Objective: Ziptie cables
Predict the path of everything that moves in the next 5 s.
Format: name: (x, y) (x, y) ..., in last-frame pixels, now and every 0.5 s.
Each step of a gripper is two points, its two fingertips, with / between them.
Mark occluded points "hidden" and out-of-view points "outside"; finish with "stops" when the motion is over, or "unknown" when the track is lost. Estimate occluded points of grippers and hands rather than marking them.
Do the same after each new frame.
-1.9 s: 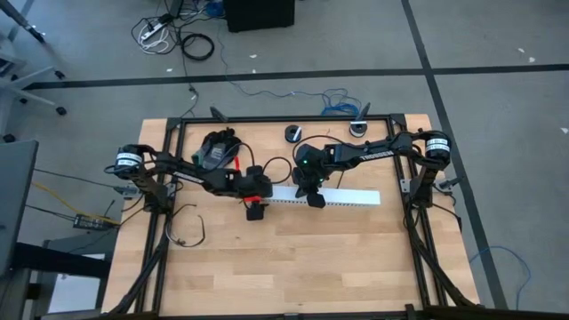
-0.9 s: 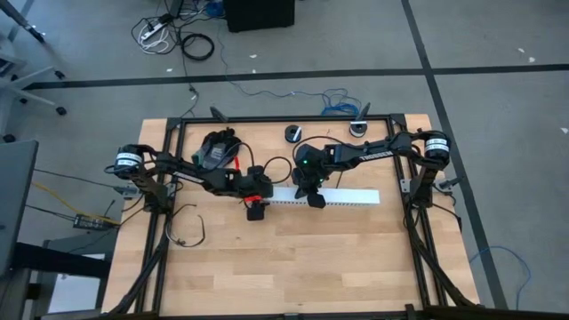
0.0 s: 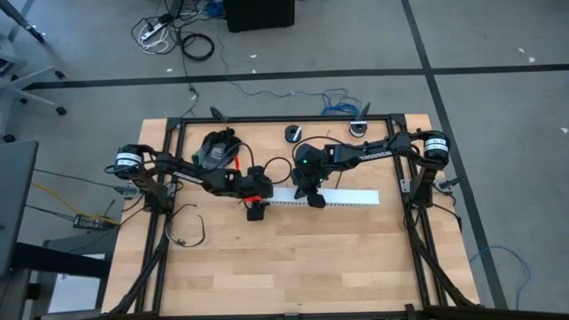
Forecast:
robot's left gripper: (270, 189)/(270, 203) (270, 189)/(270, 203) (270, 189)/(270, 203) (270, 189)/(270, 203) (268, 191)/(268, 206) (264, 192)/(264, 207) (259, 192)/(260, 207) (246, 185)/(249, 200) (240, 180)/(248, 189) (250, 193)/(253, 197) (256, 194)/(256, 194)

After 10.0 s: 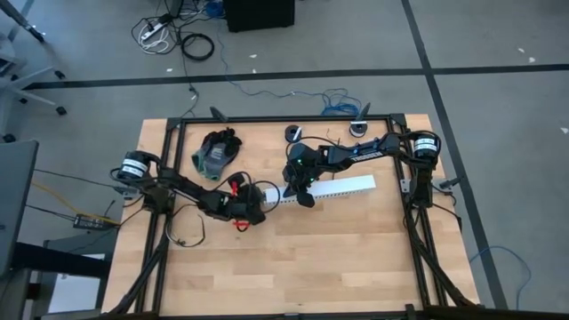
robot's left gripper: (259, 189)/(261, 194) (256, 188)/(260, 198) (256, 190)/(260, 199) (258, 191)/(262, 203) (258, 188)/(264, 206) (264, 191)/(269, 209) (270, 194)/(275, 212) stops

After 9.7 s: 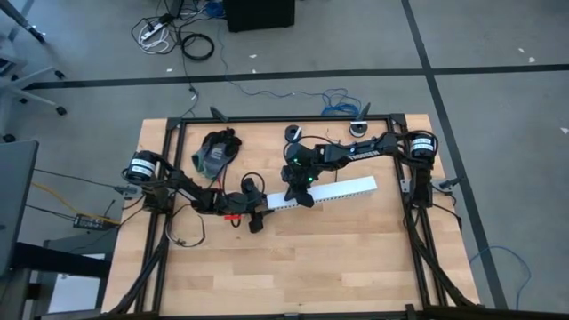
white slotted cable duct: (321, 194) (321, 194) (321, 194) (321, 194) (316, 191) (305, 185) (298, 179) (292, 174) stops
bundle of thin wires: (309, 195) (309, 195) (309, 195) (309, 195) (304, 192) (293, 186) (285, 180) (279, 175) stops
black zip tie: (338, 161) (338, 161) (338, 161) (338, 161) (333, 159) (324, 155) (317, 149) (312, 145) stops
robot's left gripper: (272, 198)/(275, 210) (271, 198)/(274, 210) (272, 198)/(275, 210) (272, 199)/(274, 211) (271, 199)/(273, 212) (251, 182)/(254, 194) (244, 176)/(244, 189) (242, 170)/(244, 185) (244, 168)/(245, 184) (242, 166)/(243, 182) (233, 147)/(238, 164)
robot's right gripper: (287, 201)/(287, 201) (287, 201)/(287, 201) (286, 201)/(286, 201) (284, 191)/(284, 190) (296, 171)/(295, 162) (329, 165)/(330, 156) (330, 168)/(331, 157) (330, 168)/(331, 156) (330, 169)/(331, 155) (330, 168)/(332, 154) (348, 164)/(350, 152)

